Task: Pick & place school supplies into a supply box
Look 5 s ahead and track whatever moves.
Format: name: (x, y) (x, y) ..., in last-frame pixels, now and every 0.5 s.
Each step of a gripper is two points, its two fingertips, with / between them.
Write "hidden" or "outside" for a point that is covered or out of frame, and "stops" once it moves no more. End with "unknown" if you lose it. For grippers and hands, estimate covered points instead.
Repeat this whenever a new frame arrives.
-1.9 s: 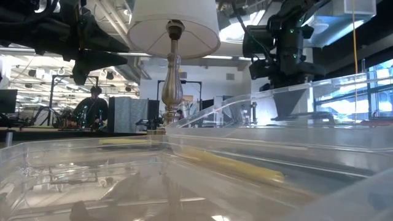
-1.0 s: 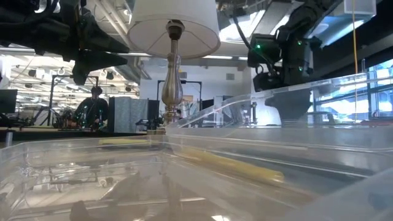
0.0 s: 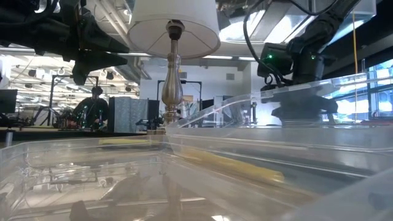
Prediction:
clear plastic supply box: (215, 161) (215, 161) (215, 161) (215, 161) (215, 161) (215, 161) (215, 161) (215, 161) (215, 161) (215, 161) (204, 163)
black and silver pen: hidden hidden hidden hidden hidden hidden hidden (290, 98) (286, 82) (279, 54) (286, 123)
robot's right gripper: (297, 148)/(292, 148) (310, 150)/(304, 148) (317, 150)/(311, 148) (315, 141)/(310, 140) (329, 147)/(322, 146) (329, 146)/(326, 146) (318, 135)/(316, 135) (299, 106)/(298, 107) (306, 53)/(307, 58) (262, 23)/(266, 31) (290, 101)/(295, 106)

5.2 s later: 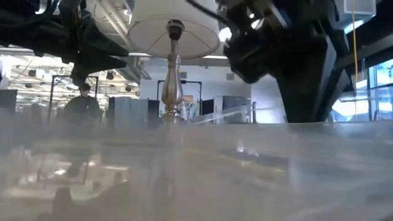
clear plastic supply box: (196, 165) (181, 132) (179, 125) (190, 135) (211, 157) (218, 158) (222, 155) stops
black and silver pen: (289, 163) hidden hidden hidden hidden hidden (261, 158) (259, 158) stops
blue marker: hidden hidden hidden hidden hidden hidden (244, 192) (240, 191) (236, 190) stops
robot's left gripper: (128, 63)/(129, 54) (128, 63)/(129, 54) (127, 62)/(128, 52) (117, 53)/(113, 38) (104, 72)/(101, 58) (109, 81)/(109, 69) (112, 81)/(113, 70) (112, 81)/(112, 70) (112, 80)/(112, 70) (104, 65)/(103, 54) (29, 104)/(40, 100)
robot's right gripper: (301, 125)/(306, 129) (300, 131)/(307, 136) (281, 101)/(288, 109) (283, 53)/(283, 58) (348, 72)/(335, 78) outside outside/(390, 94) outside outside/(383, 66) (379, 60)/(362, 69) (325, 53)/(316, 59)

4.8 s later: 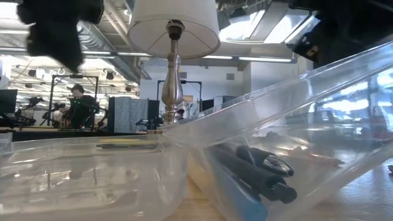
robot's left gripper: (73, 77)/(78, 69) outside outside outside outside (112, 52)/(115, 48) outside outside outside outside outside
robot's right gripper: (333, 58)/(323, 64) (316, 55)/(306, 60) (303, 58)/(295, 63) (301, 58)/(293, 63) (299, 56)/(292, 61) (254, 0)/(248, 10) outside outside outside outside outside

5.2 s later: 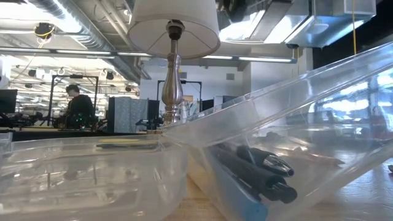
clear plastic supply box: (224, 152) (224, 152) (224, 152) (224, 152) (224, 152) (224, 152) (217, 154) (212, 156) (212, 156) (211, 155) (210, 153)
black and silver pen: (257, 158) (257, 158) (257, 158) (257, 158) (257, 158) (257, 158) (259, 162) (261, 165) stops
black pen: hidden (247, 3) (255, 25) (282, 10) (250, 19) (273, 89) (275, 136) (270, 160) (271, 161) stops
robot's left gripper: outside outside (139, 4)/outside (109, 29)/(109, 12) (78, 28)/(72, 8) (73, 28)/(67, 8) (73, 28)/(67, 8) (76, 29)/(70, 9) (78, 29)/(74, 10) (82, 30)/(81, 11) (91, 32)/(91, 14)
robot's right gripper: outside outside (235, 20)/(235, 27) (263, 15)/(266, 23) (235, 11)/(242, 17) (275, 102)/(284, 104) (274, 105)/(293, 108) (302, 47)/(319, 52) (327, 43)/(335, 44) (313, 83)/(316, 81) (310, 83)/(310, 83)

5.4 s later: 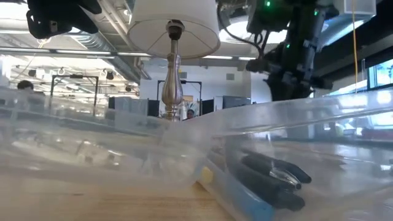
clear plastic supply box: (209, 151) (207, 148) (206, 147) (206, 147) (206, 147) (206, 147) (206, 147) (206, 147) (206, 147) (205, 146) (200, 143)
black and silver pen: (263, 168) (264, 171) (264, 171) (264, 171) (264, 171) (264, 171) (264, 171) (264, 171) (265, 171) (272, 172) (301, 175)
black pen: (273, 164) (275, 168) (275, 168) (275, 168) (275, 168) (275, 168) (275, 168) (275, 168) (276, 168) (282, 169) (307, 172)
orange pencil: (309, 156) (309, 156) (309, 156) (309, 156) (312, 155) (314, 127) (301, 67) (269, 43) (288, 82) (314, 117) (321, 119)
blue marker: (241, 193) (241, 193) (241, 193) (241, 193) (241, 193) (241, 193) (241, 193) (241, 193) (242, 194) (250, 196) (284, 200)
robot's left gripper: (97, 32)/(100, 16) (99, 33)/(102, 17) (111, 40)/(115, 26) (113, 41)/(117, 27) (113, 41)/(117, 27) (112, 41)/(117, 27) stops
robot's right gripper: (274, 112)/(281, 113) (272, 127)/(287, 132) (270, 134)/(284, 137) (282, 150)/(291, 150) (287, 150)/(290, 150) (278, 130)/(281, 130) (225, 62)/(228, 65) (211, 23)/(215, 27) (211, 66)/(216, 69) (229, 86)/(233, 89) (229, 87)/(233, 89)

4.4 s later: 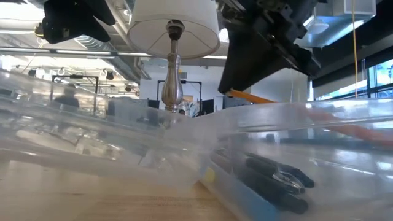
black and silver pen: (266, 171) (295, 175) (308, 176) stops
black pen: (277, 168) (302, 171) (314, 173) stops
orange pencil: (313, 117) (320, 119) (326, 134) (332, 157) stops
blue marker: (244, 195) (277, 199) (292, 202) stops
robot's left gripper: (110, 41)/(114, 27) (110, 41)/(114, 27) (111, 41)/(114, 27) (111, 41)/(114, 27) (106, 44)/(109, 30) (101, 73)/(106, 67) (123, 76)/(121, 72) (127, 120)/(123, 121) (121, 153)/(117, 154) (116, 155)/(114, 156) (115, 133)/(115, 133)
robot's right gripper: (224, 83)/(229, 86) (229, 87)/(234, 89) (230, 87)/(235, 90) (234, 89)/(244, 94) (266, 69)/(271, 73) (278, 82)/(280, 83) (290, 78)/(291, 78) (289, 87)/(289, 87) stops

